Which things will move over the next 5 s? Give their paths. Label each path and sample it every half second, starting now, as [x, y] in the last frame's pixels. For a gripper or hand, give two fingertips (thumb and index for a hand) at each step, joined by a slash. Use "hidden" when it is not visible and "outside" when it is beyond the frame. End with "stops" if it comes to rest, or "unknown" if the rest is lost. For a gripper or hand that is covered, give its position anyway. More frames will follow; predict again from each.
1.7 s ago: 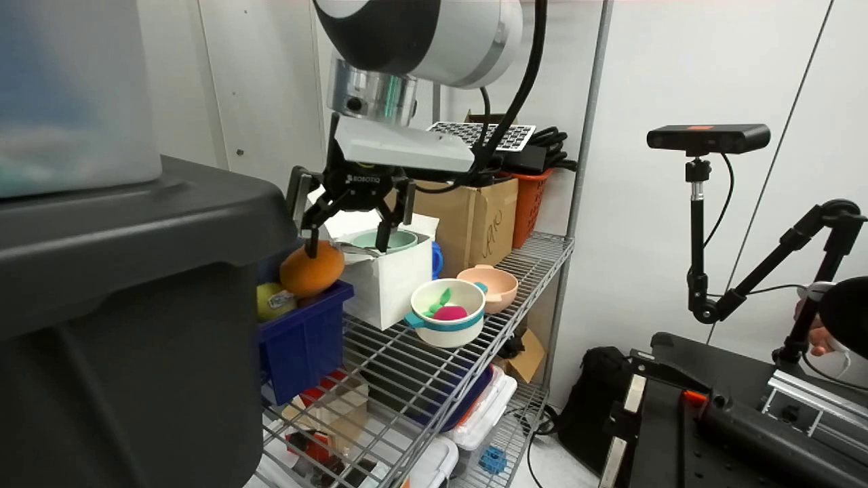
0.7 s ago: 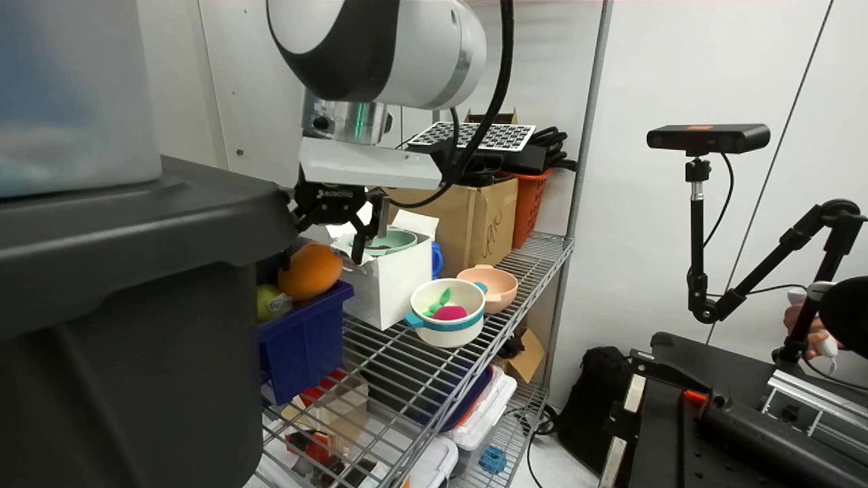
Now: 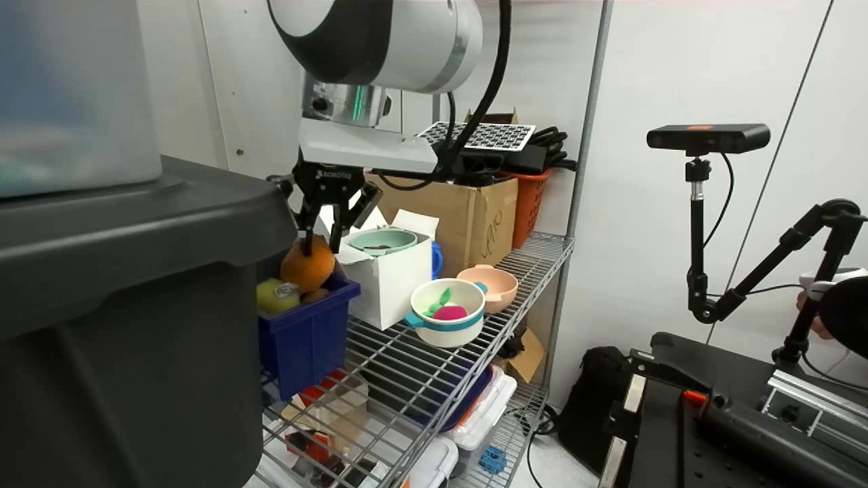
operator's hand: [806, 294]/[823, 328] outside outside [804, 303]/[827, 339] [800, 310]/[827, 342] [799, 310]/[826, 341] [800, 309]/[825, 340] [794, 309]/[822, 339] [789, 309]/[816, 336] [788, 309]/[816, 335] [794, 299]/[816, 330]
gripper: [332, 249]/[307, 251] [327, 210]/[326, 210] [343, 191]/[328, 190] [367, 211]/[318, 211] [374, 235]/[312, 239] [371, 248]/[308, 256] [355, 241]/[289, 247] [340, 240]/[271, 242] [340, 244]/[273, 247] [334, 257]/[286, 260] [317, 252]/[302, 253]

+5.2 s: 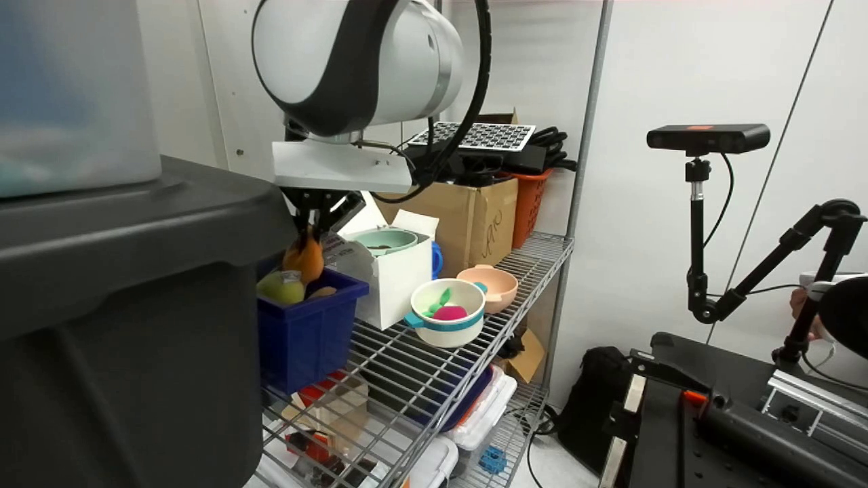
orange, green and blue plush fruit bundle: [285, 275] [266, 233] [312, 200] [368, 173] [416, 198] [432, 248] [437, 266] [438, 258] [439, 250] [441, 248] [446, 267]
operator's hand: [797, 294]/[816, 328] [811, 276]/[822, 305] [838, 270]/[845, 288] [860, 266]/[865, 274] outside outside outside outside outside outside outside
gripper: [312, 249]/[303, 249] [291, 207]/[282, 207] [310, 163]/[303, 162] [393, 137]/[386, 137] [442, 148]/[435, 149] [448, 208]/[442, 210] [457, 228]/[451, 231] [455, 219]/[449, 222] [456, 206]/[450, 209] [458, 204]/[452, 206] [462, 224]/[456, 226]

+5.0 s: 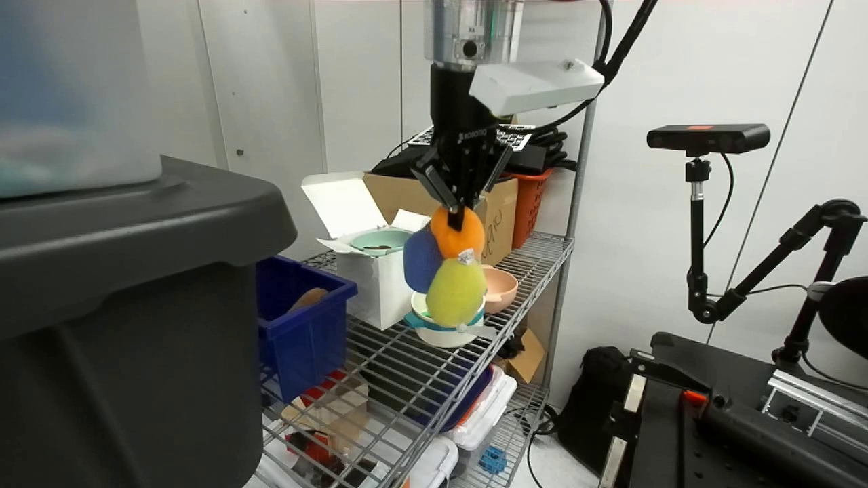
orange, green and blue plush fruit bundle: [446, 267] [446, 287] [435, 311] [423, 333] [405, 339] [389, 339] stops
operator's hand: outside outside outside [826, 333]/[855, 362] [820, 330]/[851, 358] [815, 327]/[848, 355] [815, 330]/[848, 357] [814, 332]/[849, 358] [814, 329]/[848, 355] [814, 326]/[840, 350] [793, 314]/[827, 339]
gripper: [462, 224]/[456, 226] [462, 245]/[456, 248] [449, 261]/[443, 264] [438, 285]/[432, 288] [418, 298]/[411, 302] [404, 292]/[397, 295] [400, 287]/[394, 290] [404, 293]/[397, 297] [416, 283]/[381, 300] [422, 264]/[367, 289] [448, 247]/[397, 268]

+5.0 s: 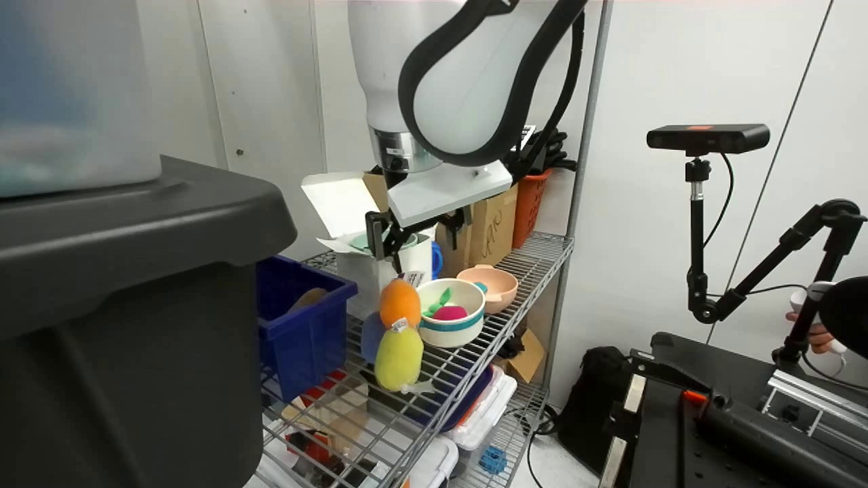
operator's hand: [793, 314]/[827, 339] [786, 313]/[822, 335] [796, 313]/[829, 339] [812, 320]/[840, 345] [821, 329]/[854, 357] [815, 327]/[848, 353] [809, 330]/[842, 353] [803, 333]/[836, 355] [801, 338]/[833, 357] [804, 344]/[833, 359] [806, 350]/[833, 362]
gripper: [448, 247]/[397, 268] [473, 236]/[427, 255] [487, 236]/[444, 253] [483, 239]/[441, 258] [485, 249]/[442, 270] [481, 265]/[437, 291] [480, 262]/[436, 287] [488, 270]/[446, 296] [485, 281]/[444, 307] [480, 285]/[440, 312] [472, 284]/[432, 311]

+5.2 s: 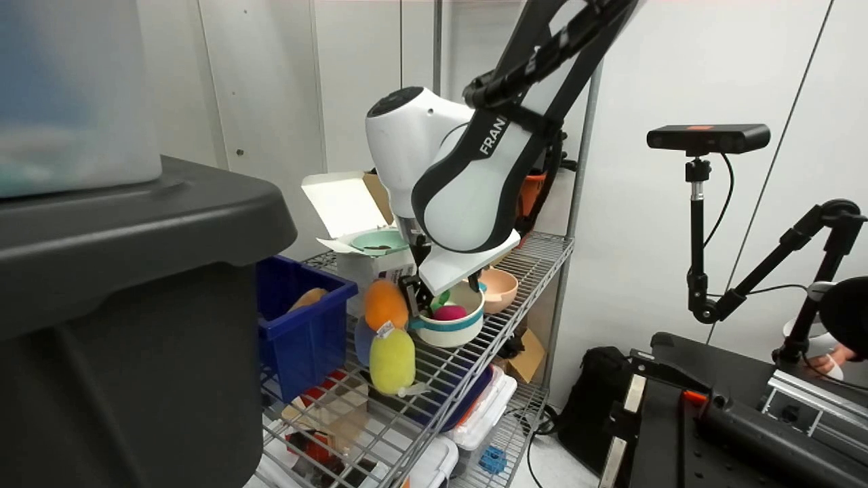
pink toy radish with green leaves: [448, 309] [448, 308] [449, 306] [450, 305] [448, 295] [459, 279] [474, 263] [490, 246] [495, 256] [495, 283] [495, 283]
operator's hand: [807, 352]/[833, 363] [806, 352]/[833, 363] [804, 351]/[834, 361] [802, 339]/[835, 355] [804, 318]/[831, 344] [802, 312]/[829, 340] [800, 312]/[828, 339] [798, 312]/[827, 339] [789, 312]/[821, 336] [802, 300]/[825, 328] outside
gripper: [472, 289]/[432, 316] [470, 290]/[431, 317] [462, 298]/[435, 317] [452, 307]/[446, 310] [447, 295]/[444, 297] [441, 253]/[438, 254] [459, 233]/[456, 234] [488, 237]/[485, 238] [496, 246]/[488, 250] [496, 231]/[466, 244] [496, 195]/[455, 213]

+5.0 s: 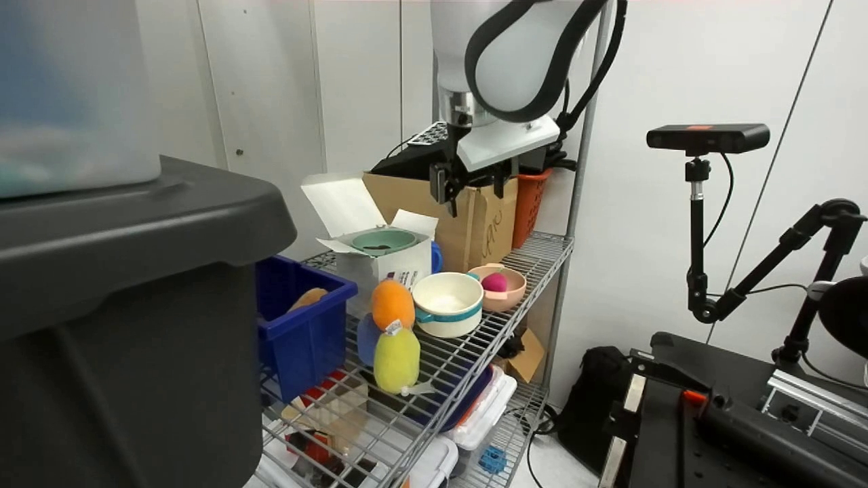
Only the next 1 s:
gripper: [496, 195]/[455, 213] [518, 154]/[471, 171] [584, 149]/[543, 172]

